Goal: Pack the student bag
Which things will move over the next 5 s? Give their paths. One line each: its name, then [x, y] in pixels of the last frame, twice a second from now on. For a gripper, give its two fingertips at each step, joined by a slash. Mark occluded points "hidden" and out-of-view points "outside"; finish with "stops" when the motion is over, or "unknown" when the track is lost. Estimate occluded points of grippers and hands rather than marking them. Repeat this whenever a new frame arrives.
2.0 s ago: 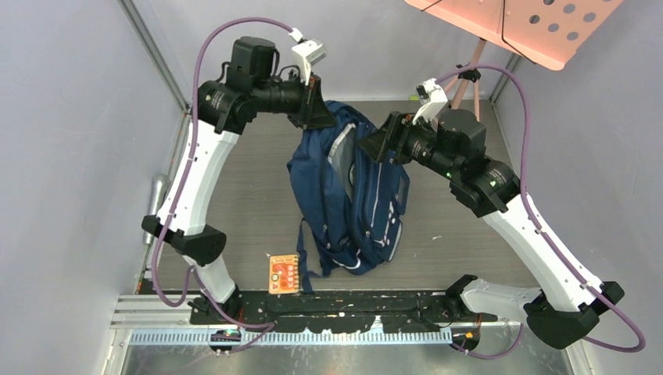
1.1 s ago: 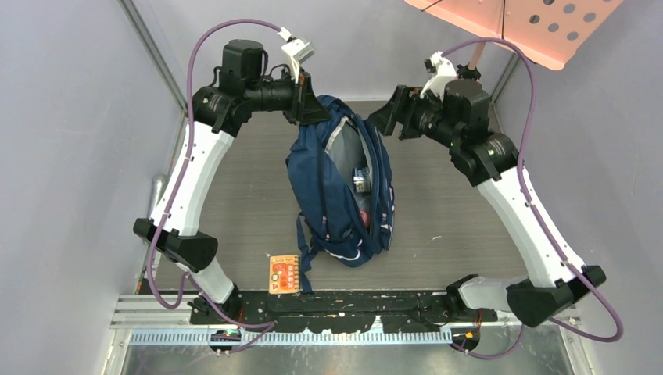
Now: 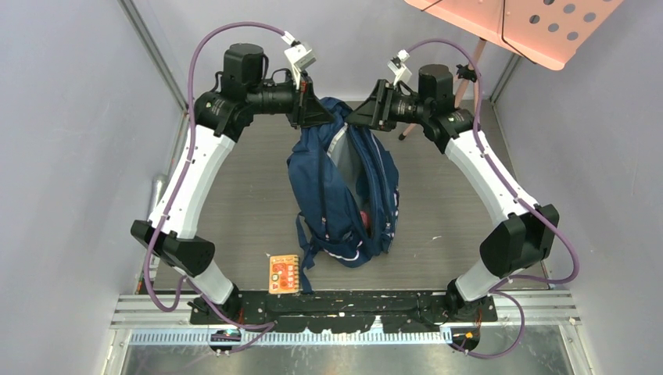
navy blue backpack: [343, 184] [343, 184] [343, 184] [344, 182] [350, 178] [356, 176] [362, 178] [364, 180] [363, 181] [359, 182] [366, 180]
robot's left gripper: [334, 115]/[335, 117] [332, 115]/[333, 116] [329, 113]/[331, 115] [333, 107]/[334, 109] [347, 99]/[348, 100] [376, 96]/[377, 97] [378, 105]/[379, 106] [377, 108]/[378, 109] [374, 112]/[375, 113] [370, 115]/[371, 117] [375, 111]/[379, 123]
robot's right gripper: [345, 122]/[352, 124] [354, 105]/[354, 105] [363, 118]/[369, 121] [374, 148]/[388, 149] [367, 158]/[367, 158] [351, 155]/[351, 155] [362, 129]/[391, 127] [405, 127]/[435, 124] [391, 126]/[410, 110] [381, 122]/[389, 105] [389, 109]/[389, 109]

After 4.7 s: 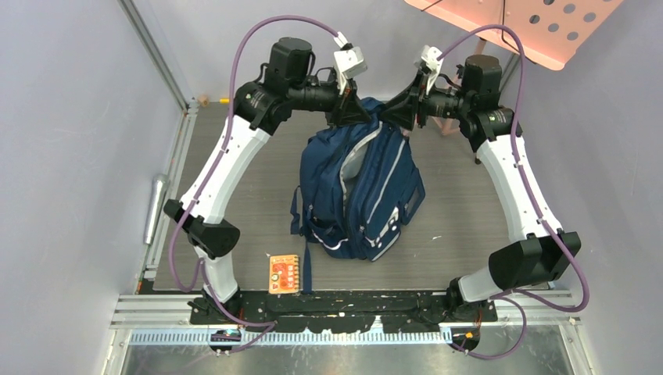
navy blue backpack: [359, 182] [373, 178] [381, 179] [387, 182] [384, 179] [380, 175] stops
robot's left gripper: [372, 116]/[372, 118] [358, 88]/[374, 123] [347, 149]/[367, 183] [369, 174]/[395, 207] [362, 169]/[386, 187] [332, 131]/[337, 135] [332, 141]/[333, 142] [329, 141]/[330, 141] stops
robot's right gripper: [381, 115]/[385, 106] [411, 106]/[411, 106] [437, 108]/[437, 108] [433, 103]/[433, 103] [432, 103]/[432, 103] [422, 120]/[422, 120] [423, 127]/[448, 127] [436, 128]/[468, 133] [431, 160]/[448, 173] [442, 157]/[448, 172] [433, 159]/[435, 171]

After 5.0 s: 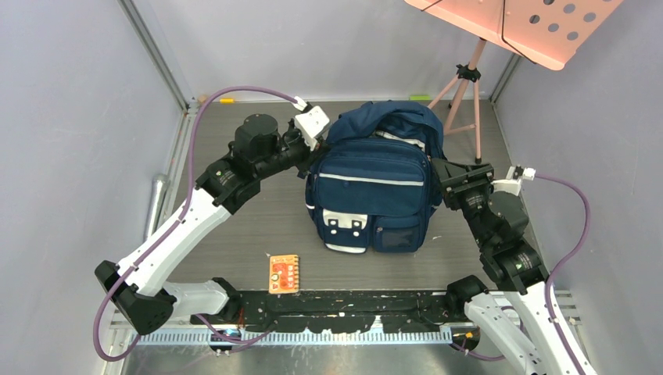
robot's right gripper: [433, 159]/[435, 171] [432, 158]/[432, 171] [437, 146]/[436, 157] [435, 149]/[436, 159] [433, 162]/[437, 174] [427, 157]/[429, 168] [433, 151]/[432, 159] [431, 149]/[430, 157] [422, 147]/[422, 155] [412, 141]/[413, 144] [409, 119]/[409, 119]

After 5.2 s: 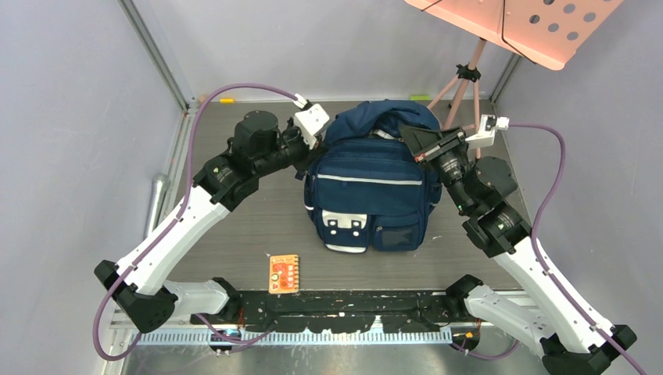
navy blue backpack: [373, 176] [373, 176] [372, 176] [369, 173] [370, 175] [370, 176] [368, 178] [368, 178] [368, 177] [369, 179] [362, 185]
robot's left gripper: [326, 145]/[327, 146] [326, 146]/[327, 147] [325, 147]/[326, 148] [320, 147]/[321, 148] [323, 148]/[324, 149] [324, 150]/[324, 150] [326, 154]/[326, 155] [314, 143]/[332, 166] [338, 113]/[360, 141] [350, 128]/[351, 129] [339, 134]/[340, 135]
robot's right gripper: [401, 127]/[401, 127] [416, 137]/[428, 143] [401, 138]/[418, 144] [388, 130]/[397, 131] [375, 146]/[380, 145] [385, 148]/[397, 149] [364, 151]/[375, 152] [375, 152]/[375, 152] [369, 154]/[369, 154] [386, 165]/[386, 165] [358, 166]/[358, 166]

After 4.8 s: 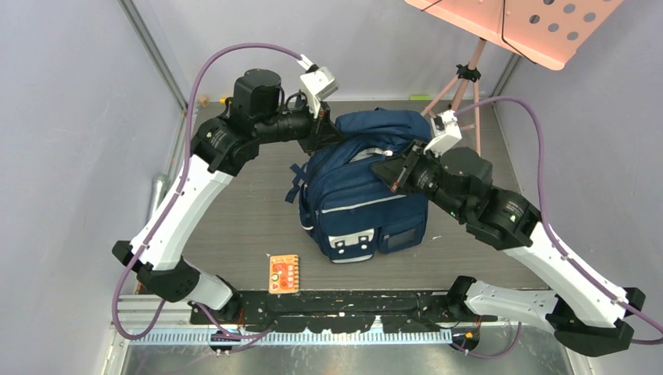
robot's left gripper: [344, 135]/[345, 137] [328, 131]/[329, 133] [312, 115]/[326, 130] [343, 142]/[362, 169] [320, 133]/[342, 162] [365, 158]/[378, 182] [347, 146]/[365, 165] [351, 155]/[369, 167] [362, 158]/[379, 168] [360, 155]/[375, 166] [362, 154]/[373, 162]
robot's right gripper: [373, 166]/[373, 166] [341, 168]/[348, 169] [394, 148]/[422, 141] [387, 161]/[420, 144] [386, 152]/[416, 137] [403, 142]/[407, 140] stops

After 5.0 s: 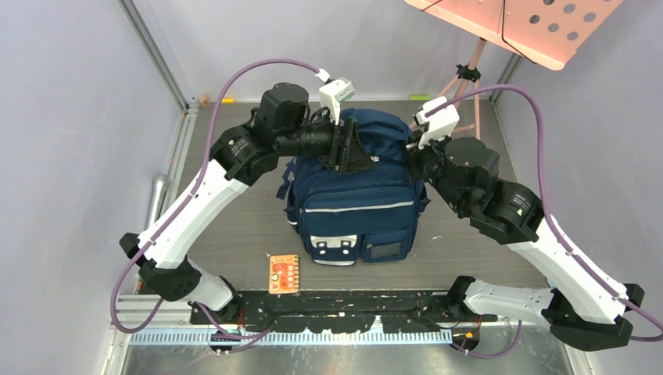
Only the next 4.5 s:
robot's left gripper: [363, 155]/[374, 162] [366, 158]/[369, 160] [365, 157]/[369, 159] [363, 155]/[364, 156] [340, 159]/[341, 160] [313, 164]/[315, 165] [296, 185]/[297, 185] [292, 203]/[294, 203] [298, 223]/[299, 223] [300, 228]/[301, 228]
robot's right gripper: [402, 143]/[403, 142] [401, 143]/[402, 142] [400, 143]/[402, 142] [401, 141]/[403, 141] [405, 140]/[406, 139] [409, 136]/[411, 136] [412, 128]/[414, 128] stops

